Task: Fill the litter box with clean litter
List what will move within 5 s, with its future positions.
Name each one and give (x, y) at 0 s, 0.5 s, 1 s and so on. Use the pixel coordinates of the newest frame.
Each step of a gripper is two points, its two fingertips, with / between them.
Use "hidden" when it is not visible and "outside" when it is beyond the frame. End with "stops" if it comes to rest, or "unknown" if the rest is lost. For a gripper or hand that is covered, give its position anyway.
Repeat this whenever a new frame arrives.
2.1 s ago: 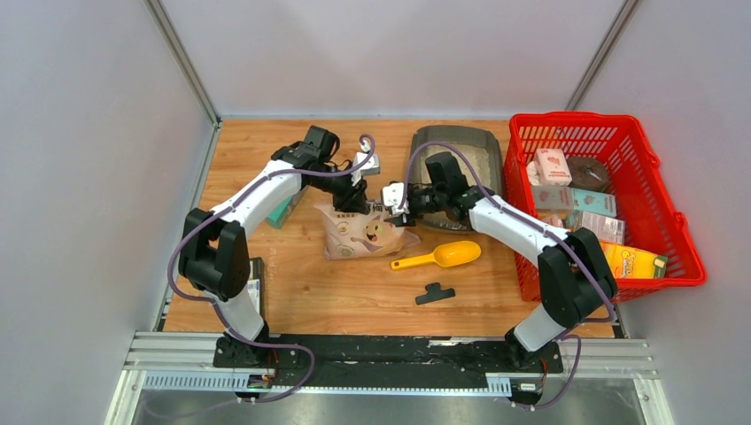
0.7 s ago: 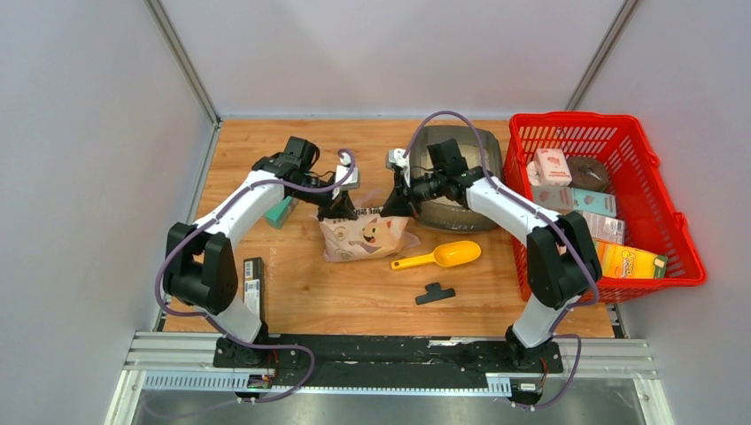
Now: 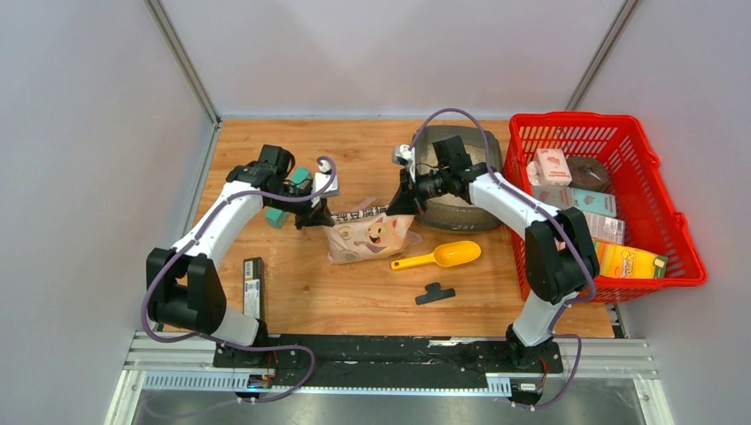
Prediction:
robot's left gripper: (332, 225)/(332, 225) (323, 216)/(326, 230) (362, 202)/(365, 221) (373, 211)/(373, 211) (370, 216)/(370, 216) (367, 218)/(367, 218) (354, 222)/(354, 222) (358, 220)/(358, 223) (375, 211)/(377, 220) stops
robot's right gripper: (388, 211)/(388, 211) (386, 212)/(386, 212) (385, 211)/(385, 211) (384, 209)/(384, 209) (389, 214)/(389, 214) (401, 213)/(401, 213) (435, 212)/(435, 208) (447, 250)/(447, 237) (447, 252)/(447, 238) (443, 270)/(440, 256) (438, 293)/(432, 280)

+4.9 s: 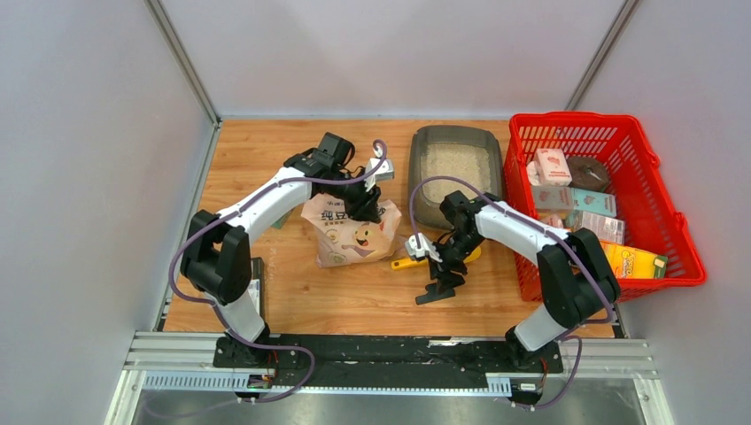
black bag clip: (435, 294) (435, 294) (432, 286) (428, 267) (419, 232) (408, 212) (399, 212) (400, 212) (399, 214) stops
robot's left gripper: (379, 214)/(381, 221) (379, 211)/(381, 218) (379, 211)/(381, 219) (377, 218)/(378, 225) (381, 217)/(382, 222) (383, 217)/(384, 224) (374, 200)/(378, 222) (372, 191)/(375, 213) (379, 211)/(379, 218) stops
robot's right gripper: (438, 293)/(431, 280) (439, 290)/(436, 281) (438, 293)/(438, 293) (437, 267)/(437, 267) (428, 227)/(428, 227) (418, 214)/(418, 214) (413, 215)/(413, 215) (412, 215)/(412, 215) (411, 216)/(411, 216) (408, 217)/(408, 217) (405, 217)/(405, 217)

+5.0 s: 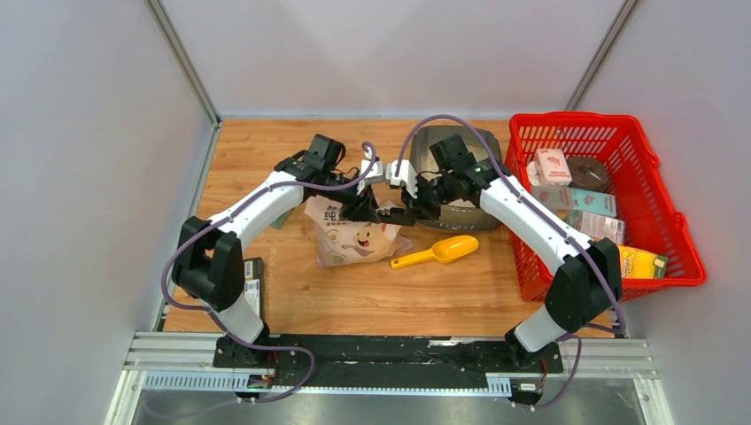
black bag clip: (395, 217) (395, 217) (396, 217) (396, 217) (397, 217) (404, 211) (412, 205) (416, 201) (420, 197) stops
robot's left gripper: (382, 215)/(382, 221) (381, 219)/(381, 222) (381, 221)/(381, 222) (381, 221)/(381, 221) (382, 220)/(382, 221) (381, 213)/(381, 225) (380, 214)/(380, 220) (374, 190)/(378, 211) (384, 180)/(386, 200) (388, 198)/(388, 217) (391, 206)/(390, 220)
robot's right gripper: (405, 217)/(405, 217) (404, 216)/(404, 216) (417, 217)/(420, 199) (400, 223)/(400, 208) (396, 222)/(396, 210) (397, 215)/(397, 214) (418, 200)/(418, 199) (421, 197)/(421, 196) (424, 192)/(424, 192) stops

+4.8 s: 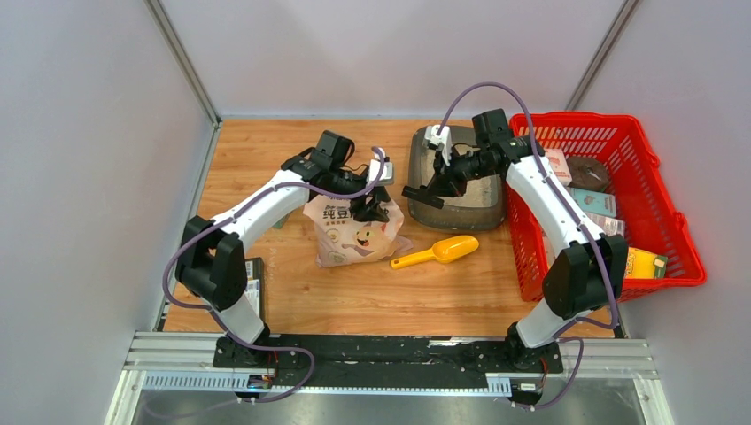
black bag clip: (422, 195) (425, 203) (425, 212) (419, 210) (415, 210) (411, 210) (407, 211) (403, 211) (399, 212) (389, 214) (380, 215)
robot's left gripper: (391, 203)/(389, 221) (394, 208)/(394, 217) (396, 217)/(396, 217) (396, 216)/(396, 216) (396, 216)/(396, 216) (378, 215)/(378, 219) (371, 218)/(371, 218) (372, 211)/(372, 214) (352, 215)/(354, 221) (354, 217)/(354, 218) (346, 215)/(349, 224)
robot's right gripper: (427, 193)/(427, 192) (428, 200)/(428, 200) (427, 210)/(427, 209) (421, 209)/(421, 208) (417, 208)/(417, 207) (411, 206)/(410, 205) (408, 207)/(408, 206) (404, 208)/(404, 207) (401, 210)/(401, 209) (390, 210)/(390, 209) (382, 213)/(382, 212)

